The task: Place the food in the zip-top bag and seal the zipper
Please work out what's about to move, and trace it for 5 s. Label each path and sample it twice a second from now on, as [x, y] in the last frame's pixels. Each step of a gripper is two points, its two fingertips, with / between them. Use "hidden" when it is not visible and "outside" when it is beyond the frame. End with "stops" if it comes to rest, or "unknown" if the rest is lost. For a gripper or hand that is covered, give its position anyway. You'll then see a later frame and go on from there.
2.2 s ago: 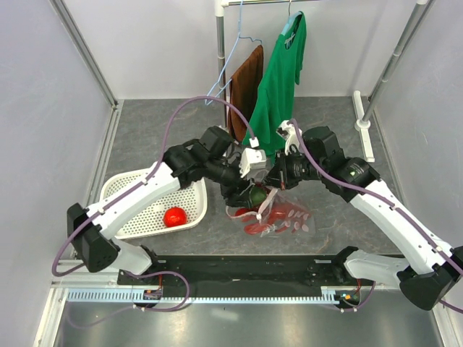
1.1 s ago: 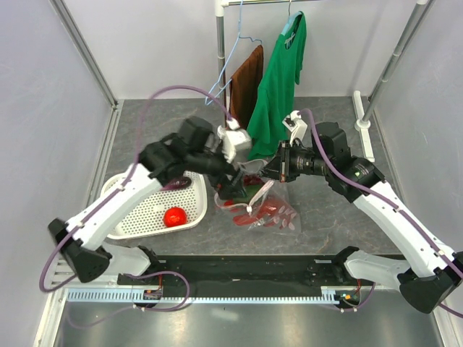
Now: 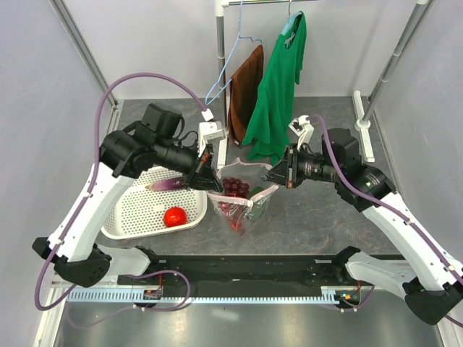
clear zip-top bag: [242, 195] [239, 207] [242, 204] stops
green avocado: [257, 202] [254, 215] [259, 217] [262, 216] [263, 215] [263, 215] [262, 215] [261, 215] stops
purple eggplant: [170, 184] [170, 184] [170, 184] [170, 184] [170, 185] [167, 187] [185, 148] [233, 137] [254, 148] [255, 150] [246, 185]
dark red grapes: [235, 189] [244, 206] [246, 199] [248, 200] [249, 199] [249, 199] [249, 199] [248, 199] stops
left gripper: [220, 190]/[221, 188] [215, 183]/[216, 180] [198, 182]/[203, 176] [176, 189]/[186, 177] [176, 191]/[187, 179] [174, 195]/[184, 183] [197, 157]/[197, 141] [244, 142]/[240, 125] [264, 152]/[262, 135] [267, 154]/[265, 137] [226, 148]/[217, 125]

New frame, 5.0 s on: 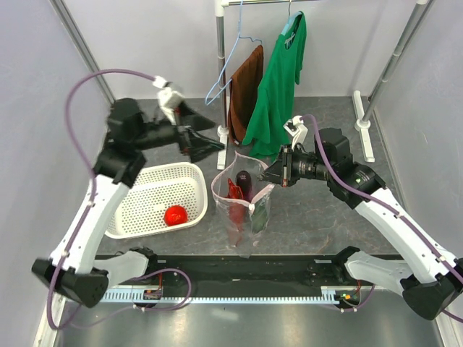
green avocado: [259, 218] [260, 218] [260, 219] [260, 220] [259, 221] [258, 222] [256, 224] [252, 227] [250, 228] [250, 224] [250, 219]
red tomato: [175, 215] [175, 215] [174, 214] [174, 200] [197, 165] [236, 147] [247, 175] [246, 194] [249, 202] [246, 200] [244, 197]
left gripper: [224, 147]/[216, 125] [178, 202]/[186, 194] [170, 218]/[184, 202] [171, 208]/[185, 189] [196, 176]/[201, 153] [238, 160]/[233, 132] [244, 180]/[243, 154] [238, 188]/[237, 163] [241, 207]/[244, 197] [233, 211]/[236, 205] [227, 214]/[229, 209]
right gripper: [258, 179]/[258, 176] [258, 179]/[258, 176] [258, 179]/[258, 176] [258, 179]/[258, 176] [258, 179]/[258, 176] [258, 179]/[258, 176] [257, 180]/[257, 177] [256, 177]/[256, 175] [252, 170]/[252, 167] [245, 164]/[245, 161] [241, 162]/[241, 159]

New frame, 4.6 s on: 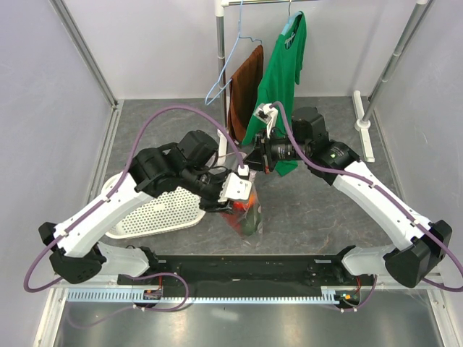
green avocado: [250, 222] [251, 218] [252, 217] [253, 214] [254, 211] [254, 208] [259, 202] [263, 198] stops
red tomato: [245, 200] [243, 196] [244, 194] [244, 194] [244, 194] [243, 190] stops
left gripper: [231, 211]/[233, 207] [226, 209]/[228, 204] [237, 196]/[238, 192] [244, 190]/[245, 187] [244, 188]/[245, 185] [239, 185]/[235, 173] [213, 172]/[211, 163] [204, 177]/[206, 172] [211, 192]/[215, 183] [207, 197]/[217, 185] [206, 199]/[216, 184]
right gripper: [243, 162]/[243, 159] [240, 162]/[240, 159] [245, 154]/[253, 140] [265, 178]/[275, 160] [262, 193]/[270, 176] [254, 184]/[258, 176] [255, 176]/[256, 173] stops

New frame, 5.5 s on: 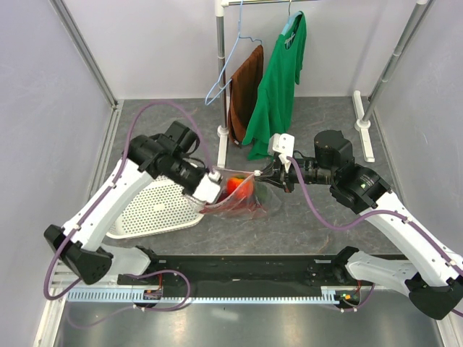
clear zip-top bag: [239, 194] [237, 194] [237, 195] [237, 196] [237, 198] [238, 200] [242, 200] [245, 201] [247, 205] [247, 207] [246, 210]
green avocado: [261, 193] [263, 198] [263, 198] [264, 199] [264, 201] [263, 202] [267, 203] [270, 205] [269, 210] [270, 213] [268, 216]
red tomato: [239, 187] [243, 188] [244, 189] [245, 189] [246, 190] [247, 191] [252, 192] [256, 193] [257, 198] [259, 200] [257, 203]
left gripper: [213, 203]/[224, 189] [237, 183]/[241, 170] [257, 181]/[259, 171] [253, 178]/[255, 174] [233, 182]/[235, 179] [210, 186]/[211, 183] [219, 186]/[220, 182] [227, 186]/[229, 182] [232, 189]/[234, 185] stops
right gripper: [255, 179]/[256, 176] [256, 179]/[256, 176] [256, 179]/[257, 176] [258, 180]/[259, 177] [260, 180]/[261, 178] [264, 179]/[265, 177] [264, 180]/[265, 178] [264, 181]/[265, 175] [264, 185]/[269, 153] [244, 192]/[245, 173] [238, 191]/[240, 178]

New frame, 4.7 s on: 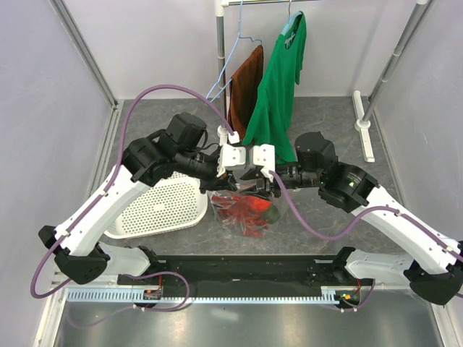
clear zip-top bag: [247, 207] [245, 211] [244, 213] [244, 213] [245, 211] [248, 211] [249, 212] [250, 215] [272, 202] [295, 183] [285, 184]
green avocado: [270, 213] [266, 219] [265, 220] [264, 221] [265, 223] [265, 225] [264, 226] [264, 228] [283, 222] hidden [303, 205]
red tomato: [258, 201] [256, 204] [255, 204] [256, 204] [260, 205] [261, 206] [261, 207] [261, 210] [284, 202] [309, 185] [299, 191]
red toy lobster: [238, 212] [236, 216] [236, 217] [237, 216] [239, 215] [239, 215] [239, 215] [240, 218] [261, 206] [287, 184] [277, 181]
dark red grapes: hidden [226, 220] [226, 220] [226, 220] [228, 218] [229, 218] [229, 218] [230, 219] [252, 207] hidden hidden
left gripper: [236, 190]/[237, 187] [234, 191]/[236, 187] [230, 190]/[232, 187] [214, 187]/[215, 183] [198, 189]/[198, 184] [208, 188]/[206, 173] [227, 194]/[227, 179] [229, 193]/[231, 188] [222, 181]/[219, 166] [217, 171]/[208, 150] [211, 174]/[198, 152]
right gripper: [239, 192]/[240, 178] [238, 190]/[239, 178] [240, 190]/[241, 185] [245, 190]/[246, 187] [251, 191]/[252, 188] [249, 189]/[250, 186] [247, 189]/[248, 186] [246, 198]/[248, 180] [274, 185]/[276, 175] [288, 169]/[289, 166] [261, 174]/[262, 170]

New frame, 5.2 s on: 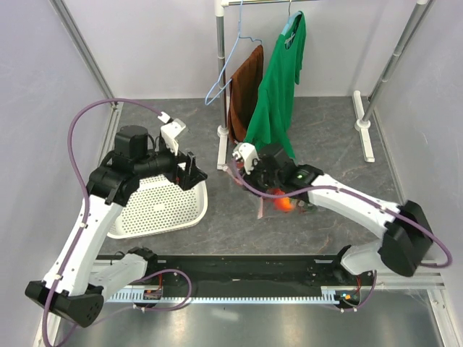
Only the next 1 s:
clear zip-top bag: [271, 192] [261, 204] [261, 204]
green avocado: [303, 205] [294, 207] [294, 207]
red tomato: [284, 202] [269, 213] [269, 213]
red toy lobster: [260, 188] [251, 197] [251, 197]
left gripper: [207, 177]/[193, 155] [195, 157]/[180, 128] [192, 165]/[181, 133]
right gripper: [240, 181]/[241, 177] [238, 187]/[233, 168] [297, 186]/[290, 166]

